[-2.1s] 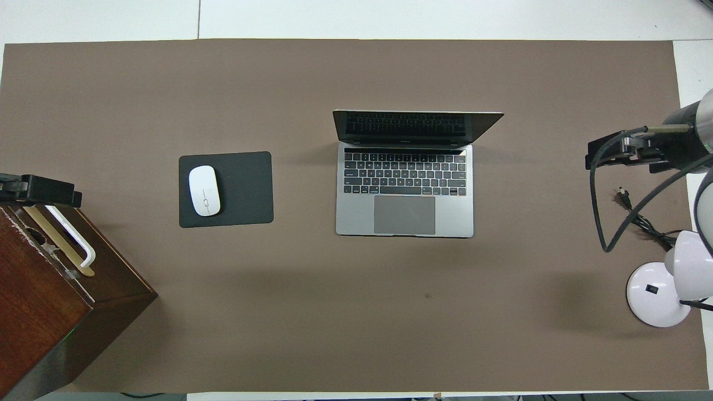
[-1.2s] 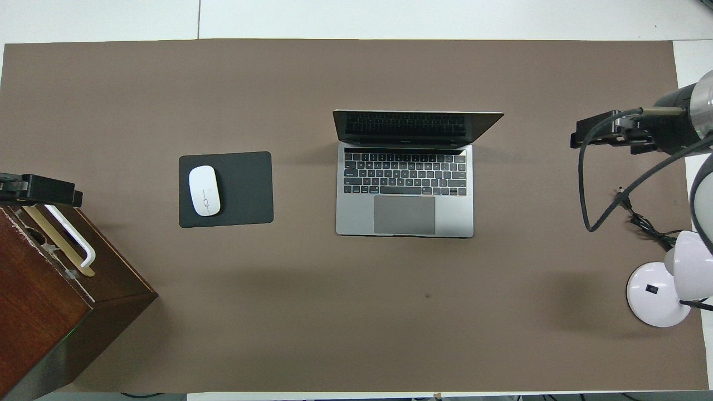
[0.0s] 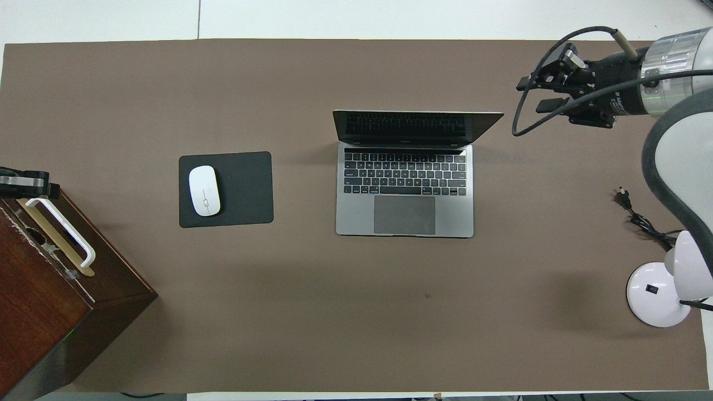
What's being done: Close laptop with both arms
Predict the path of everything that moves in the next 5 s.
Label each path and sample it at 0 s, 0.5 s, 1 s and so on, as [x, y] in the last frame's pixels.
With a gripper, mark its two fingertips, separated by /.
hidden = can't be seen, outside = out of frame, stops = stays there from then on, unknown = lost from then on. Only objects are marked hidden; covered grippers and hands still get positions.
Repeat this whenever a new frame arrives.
silver laptop: [408, 173] [408, 173] [408, 173] [408, 173] [408, 173] [408, 173] [408, 175] [408, 177] [407, 180] [407, 185] [407, 188]
robot's left gripper: [51, 191]/[51, 191] [68, 172]/[68, 172] [157, 166]/[157, 166] [243, 192]/[242, 192] [312, 210]/[312, 210] [334, 211]/[334, 211] [343, 216]/[343, 216] [352, 221]/[351, 220] stops
robot's right gripper: [540, 107]/[521, 85] [485, 79]/[485, 78] [459, 71]/[459, 71] [437, 73]/[437, 73] [430, 82]/[430, 82] [431, 88]/[430, 88] [432, 98]/[432, 98] [435, 104]/[434, 103] [434, 111]/[434, 111] [430, 127]/[429, 127] [425, 145]/[425, 145]

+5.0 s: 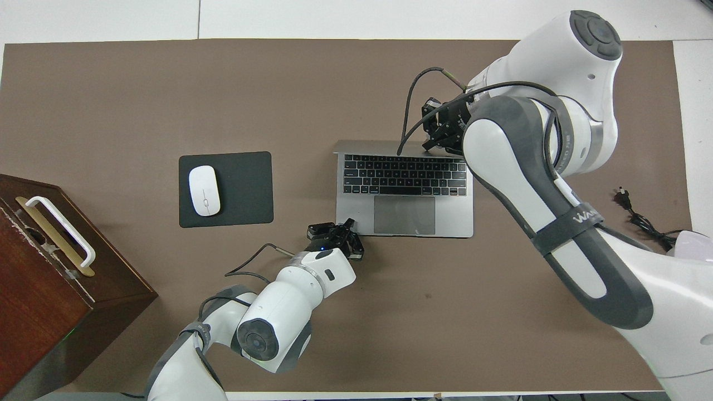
robot's right gripper: [425, 144]/[425, 144] [421, 160]/[420, 160] [420, 170]/[419, 169] [419, 172]/[419, 172] [418, 177]/[418, 177] [418, 179]/[417, 178] [417, 180]/[417, 179] [414, 181]/[414, 181] [415, 181]/[414, 181] [415, 170]/[414, 170] [426, 160]/[426, 160]

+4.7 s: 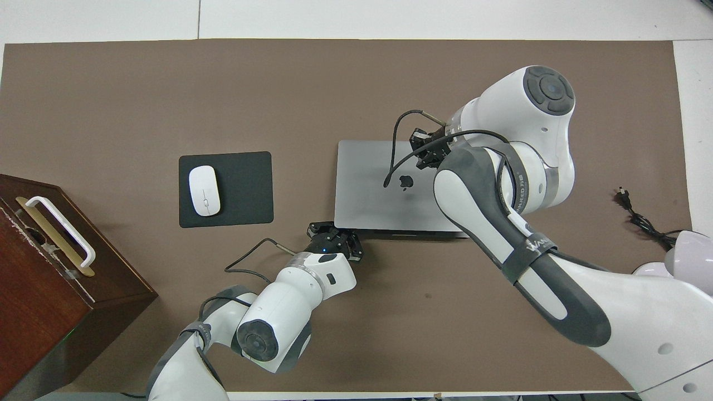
robot's left gripper: [352, 220]/[352, 219] [343, 214]/[343, 214] [323, 218]/[323, 218] [297, 233]/[296, 233] [221, 230]/[221, 229] [162, 222]/[135, 216] [118, 206]/[64, 202] [73, 199]/[12, 198] [86, 193]/[27, 192] [78, 192]/[17, 191] [78, 192]/[17, 191]
robot's right gripper: [418, 165]/[418, 165] [441, 156]/[440, 156] [461, 153]/[461, 153] [492, 153]/[469, 152] [544, 159]/[492, 157] [576, 173]/[520, 171] [594, 171]/[538, 170] [617, 165]/[559, 161] [652, 166]/[594, 160] [649, 166]/[591, 161] [641, 165]/[583, 162]

